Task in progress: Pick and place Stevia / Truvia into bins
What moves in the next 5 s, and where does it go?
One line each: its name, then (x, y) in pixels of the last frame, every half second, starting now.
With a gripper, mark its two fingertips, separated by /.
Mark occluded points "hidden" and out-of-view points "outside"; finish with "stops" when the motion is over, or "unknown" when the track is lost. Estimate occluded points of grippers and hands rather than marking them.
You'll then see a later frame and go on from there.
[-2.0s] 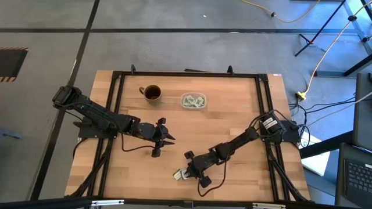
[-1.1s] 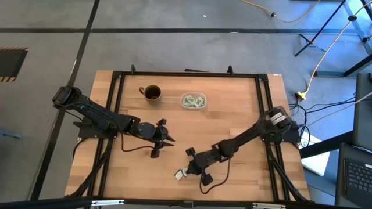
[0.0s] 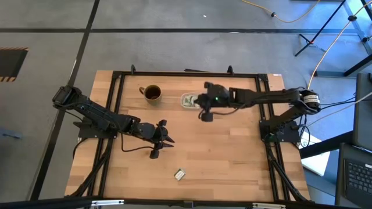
white and green sweetener packet: (180, 174) (180, 174) (180, 174) (180, 174) (180, 174) (180, 174) (180, 174) (179, 173) (178, 172) (178, 171) (187, 150)
robot's left gripper: (174, 143)/(174, 146) (174, 143)/(174, 146) (175, 142)/(174, 146) (175, 145)/(174, 148) (180, 171)/(179, 173) (181, 173)/(179, 177) (181, 173)/(179, 176) (180, 173)/(179, 176) (179, 172)/(178, 174) (178, 173)/(178, 173) (189, 152)/(189, 152)
robot's right gripper: (194, 103)/(194, 102) (201, 100)/(201, 99) (200, 104)/(201, 102) (196, 120)/(196, 117) (198, 141)/(197, 137) stops

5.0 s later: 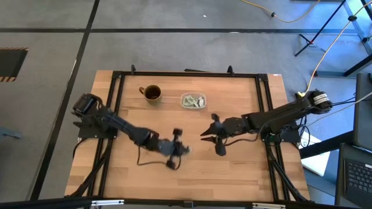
white and green sweetener packet: (187, 150) (190, 100) stops
robot's left gripper: (189, 152)/(189, 152) (193, 105)/(193, 105) (190, 102)/(190, 102) (190, 99)/(190, 101) (188, 92)/(189, 94) (164, 100)/(164, 102) (153, 103)/(153, 105) (147, 102)/(148, 104) stops
robot's right gripper: (201, 140)/(200, 136) (210, 134)/(210, 130) (211, 132)/(211, 128) (212, 132)/(212, 128) (215, 130)/(215, 126) (226, 126)/(226, 123) (232, 126)/(232, 122) (237, 124)/(236, 121) stops

